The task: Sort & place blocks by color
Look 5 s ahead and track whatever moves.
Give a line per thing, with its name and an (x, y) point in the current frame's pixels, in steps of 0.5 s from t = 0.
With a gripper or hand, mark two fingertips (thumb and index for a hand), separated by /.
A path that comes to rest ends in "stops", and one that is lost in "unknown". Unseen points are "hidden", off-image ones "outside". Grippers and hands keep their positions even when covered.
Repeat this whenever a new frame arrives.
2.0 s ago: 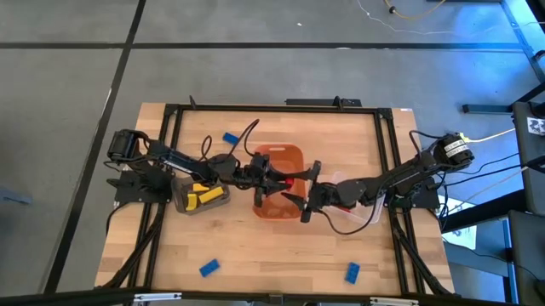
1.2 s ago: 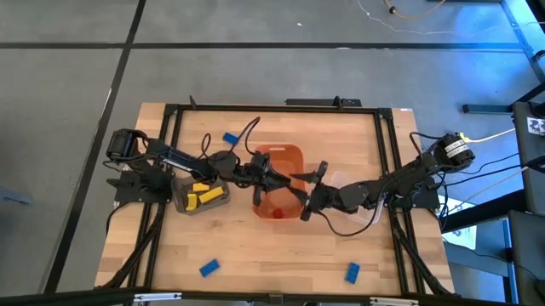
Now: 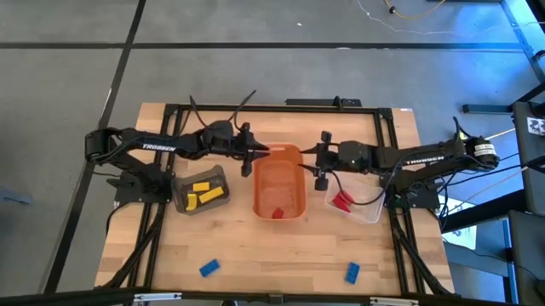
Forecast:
small red block: (278, 213) (278, 213) (278, 213) (278, 213) (278, 213) hidden hidden (284, 192) (284, 190) hidden hidden
robot's left gripper: (269, 150)/(270, 154) (271, 160)/(271, 164) (275, 168)/(275, 175) (283, 187)/(281, 196) (283, 212)/(283, 212) (280, 218)/(280, 218) (281, 207)/(281, 207) (283, 192)/(283, 192) (283, 187)/(285, 195) (285, 185)/(290, 195) (284, 188)/(289, 198)
robot's right gripper: (298, 164)/(299, 153) (304, 170)/(305, 160) (308, 160)/(309, 150) (313, 142)/(315, 135) (311, 149)/(314, 141) stops

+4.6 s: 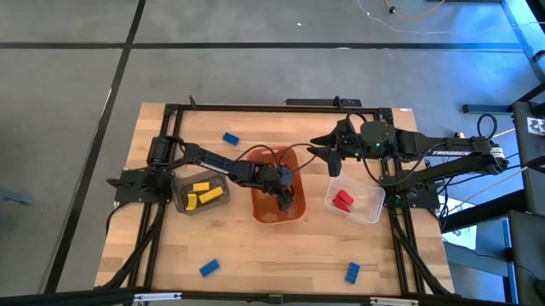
small red block: hidden hidden hidden hidden (308, 164) (336, 184) (339, 188) stops
robot's left gripper: (286, 184)/(291, 194) (283, 189)/(288, 198) (281, 183)/(284, 189) (284, 149)/(286, 154) (312, 163)/(314, 168) (346, 185)/(347, 191) (346, 176)/(348, 190) (315, 135)/(320, 148) (283, 107)/(289, 121) (245, 124)/(248, 138) (233, 120)/(237, 134)
robot's right gripper: (308, 149)/(311, 141) (308, 149)/(311, 141) (308, 140)/(311, 132) (326, 130)/(328, 121) (334, 125)/(335, 115) (334, 125)/(335, 115) (334, 125)/(335, 115) (333, 126)/(335, 116) (331, 130)/(333, 120) (329, 132)/(331, 121) (318, 135)/(321, 125)

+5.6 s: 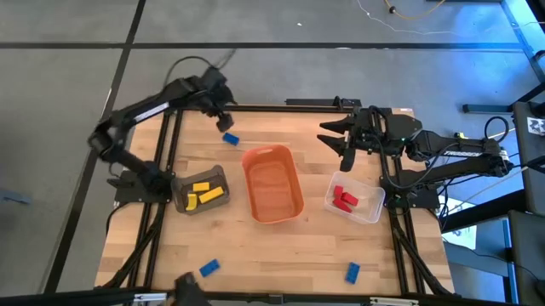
blue block: (231, 139) (231, 139) (232, 140) hidden hidden hidden (268, 144) (270, 149) (275, 169) (273, 176) (271, 183)
human hand: outside (195, 303)/(204, 284) (202, 301)/(212, 280) (196, 304)/(203, 296) outside outside outside outside outside outside outside
robot's left gripper: (225, 111)/(232, 121) (233, 130)/(228, 143) (236, 133)/(230, 145) (231, 139)/(230, 145) (237, 116)/(239, 122) (266, 130)/(268, 136) (270, 140)/(272, 146) (271, 141)/(272, 148) (277, 170)/(277, 177) (272, 184)/(272, 190) (271, 186)/(272, 196)

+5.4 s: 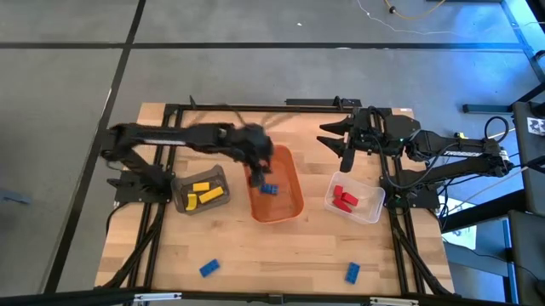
robot's left gripper: (271, 162)/(273, 173) (256, 133)/(257, 146) (248, 136)/(249, 147) (249, 136)/(249, 147) (249, 136)/(249, 147) (249, 136)/(249, 147) (249, 136)/(249, 147) (248, 134)/(249, 145) stops
robot's right gripper: (318, 137)/(320, 127) (317, 138)/(320, 128) (317, 138)/(320, 128) (317, 138)/(320, 128) (323, 175)/(319, 170) (336, 253)/(342, 251) (355, 285)/(365, 283) (347, 275)/(357, 274) (349, 271)/(359, 269) (335, 254)/(345, 252) (322, 243)/(330, 239)

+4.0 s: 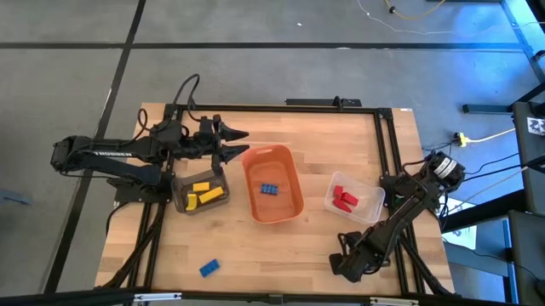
robot's right gripper: (349, 271)/(359, 269) (335, 254)/(345, 252) (322, 243)/(330, 239) (324, 245)/(332, 240) (322, 241)/(335, 233) (323, 237)/(336, 230) (327, 238)/(340, 230) (326, 235)/(340, 229) (328, 234)/(337, 230) (327, 231)/(330, 225) (306, 161)/(306, 154)

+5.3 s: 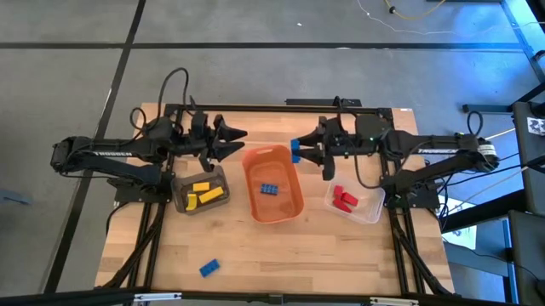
blue block: (295, 150) (287, 161) (278, 172) (271, 179) (270, 170) stops
robot's left gripper: (246, 133)/(244, 142) (246, 133)/(244, 143) (246, 133)/(244, 143) (246, 133)/(244, 143) (247, 134)/(245, 144) (249, 138)/(248, 150) (249, 148)/(248, 157) (209, 236)/(210, 247) (209, 270)/(214, 281) (209, 260)/(214, 270) (208, 253)/(213, 264)
robot's right gripper: (294, 152)/(293, 144) (278, 167)/(279, 160) (268, 179)/(271, 174) (266, 182)/(272, 169) (290, 171)/(292, 155) (298, 158)/(296, 141) (298, 159)/(296, 142) (297, 160)/(296, 143) (297, 164)/(296, 147) stops

